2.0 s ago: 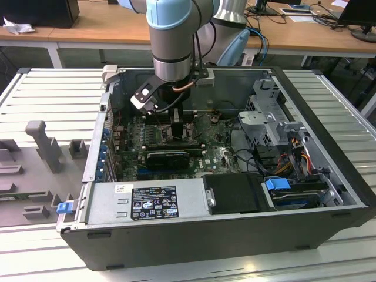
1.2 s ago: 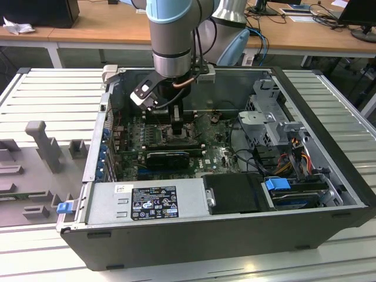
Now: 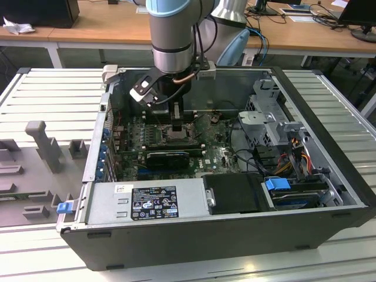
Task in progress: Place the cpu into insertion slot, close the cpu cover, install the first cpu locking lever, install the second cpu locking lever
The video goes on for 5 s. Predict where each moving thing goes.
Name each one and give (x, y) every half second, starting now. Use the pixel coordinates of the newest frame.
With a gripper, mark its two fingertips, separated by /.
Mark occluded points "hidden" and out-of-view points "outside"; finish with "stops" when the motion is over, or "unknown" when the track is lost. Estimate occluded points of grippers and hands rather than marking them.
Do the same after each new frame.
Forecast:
gripper: (177, 137)/(177, 136) (178, 135)/(178, 135) (180, 135)/(180, 135) (182, 135)/(182, 134) (182, 134)/(182, 134) (182, 132)/(182, 132) (182, 131)/(182, 131) (182, 130)/(182, 129) (182, 129)/(182, 129) (185, 128)/(185, 128) (189, 128)/(189, 128)

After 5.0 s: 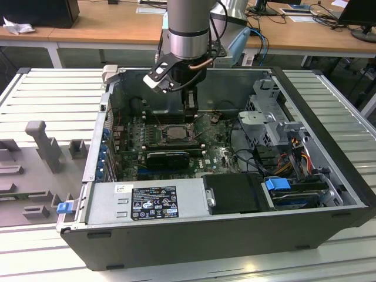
gripper: (189, 128)/(189, 128) (189, 127)/(189, 127) (190, 125)/(190, 125) (191, 125)/(191, 125) (191, 123)/(191, 123) (192, 122)/(192, 122) (193, 122)/(193, 122) (196, 122)/(196, 122) (202, 122)/(202, 122) (205, 122)/(205, 122) (207, 122)/(207, 122)

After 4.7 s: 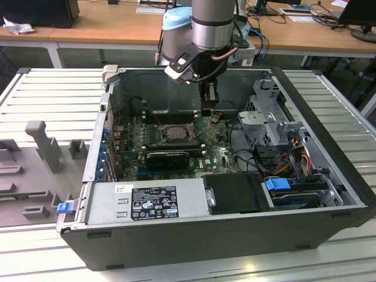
gripper: (206, 122)/(206, 122) (207, 122)/(207, 122) (208, 122)/(208, 122) (211, 122)/(211, 122) (212, 122)/(212, 122) (212, 123)/(212, 123) (213, 123)/(213, 123) (214, 123)/(214, 123) (217, 123)/(217, 123) (218, 126)/(218, 126) (216, 128)/(216, 128)

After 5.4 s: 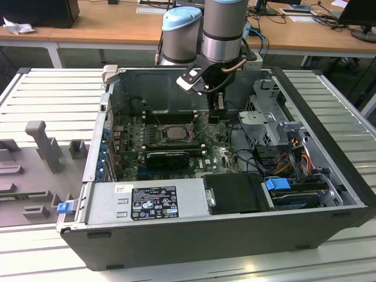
metal CPU socket cover: (200, 125) (199, 124) (198, 124) (197, 123) (196, 123) (195, 123) (195, 123) (194, 123) (194, 122) (193, 122) (188, 126)
gripper: (213, 129)/(213, 128) (211, 129)/(211, 128) (210, 129)/(210, 129) (209, 129)/(209, 129) (208, 129)/(208, 129) (208, 128)/(207, 128) (206, 128)/(206, 128) (205, 128)/(205, 128) (204, 128)/(204, 128) (202, 128)/(202, 128) (199, 128)/(199, 128)

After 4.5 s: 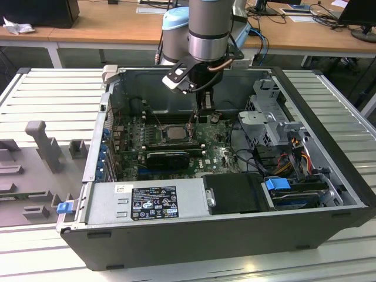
metal CPU socket cover: (193, 122) (188, 126) (182, 129) (177, 133) stops
gripper: (202, 128)/(202, 128) (199, 128)/(199, 128) (197, 129)/(197, 128) (195, 129)/(195, 128) (194, 130)/(194, 130) (192, 131)/(192, 131) (187, 135)/(187, 135) (181, 135)/(181, 135) (176, 135)/(176, 135) stops

